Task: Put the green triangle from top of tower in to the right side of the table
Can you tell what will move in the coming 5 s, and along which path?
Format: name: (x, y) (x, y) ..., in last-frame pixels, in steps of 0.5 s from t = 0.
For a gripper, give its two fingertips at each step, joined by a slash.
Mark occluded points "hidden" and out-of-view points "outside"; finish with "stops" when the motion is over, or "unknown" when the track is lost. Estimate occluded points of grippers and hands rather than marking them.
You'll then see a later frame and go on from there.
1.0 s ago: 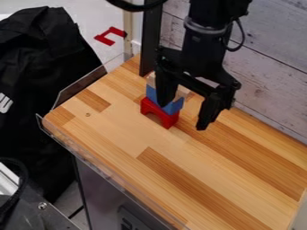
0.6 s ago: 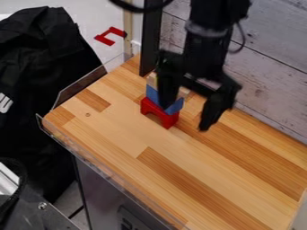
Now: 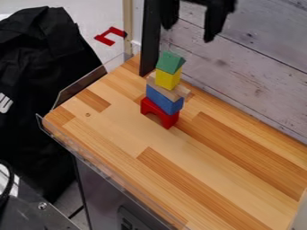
green triangular block: (170, 62) (170, 62) (170, 62) (170, 62) (169, 62) (168, 57) (192, 54) (246, 90) (271, 142) (261, 166) (252, 167)
black robot gripper: (167, 27)/(208, 40) (153, 26)/(192, 37) (148, 44)/(183, 55) (149, 51)/(183, 63) (152, 55)/(181, 68) (155, 53)/(177, 61) (178, 49)/(203, 59) (230, 84)/(260, 96) (255, 137)/(284, 153) (246, 158)/(276, 173) (238, 140)/(273, 155)

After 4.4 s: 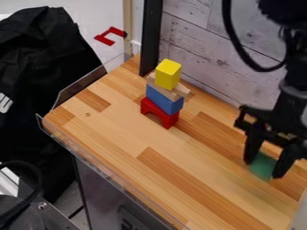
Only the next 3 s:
green triangular block: (263, 166) (254, 167) (244, 168) (235, 168) stops
black robot gripper: (248, 162)/(277, 176) (239, 144)/(273, 158) (231, 125)/(270, 141) (222, 107)/(266, 123) (196, 61)/(242, 80) (193, 66)/(233, 85) (186, 78)/(228, 94)

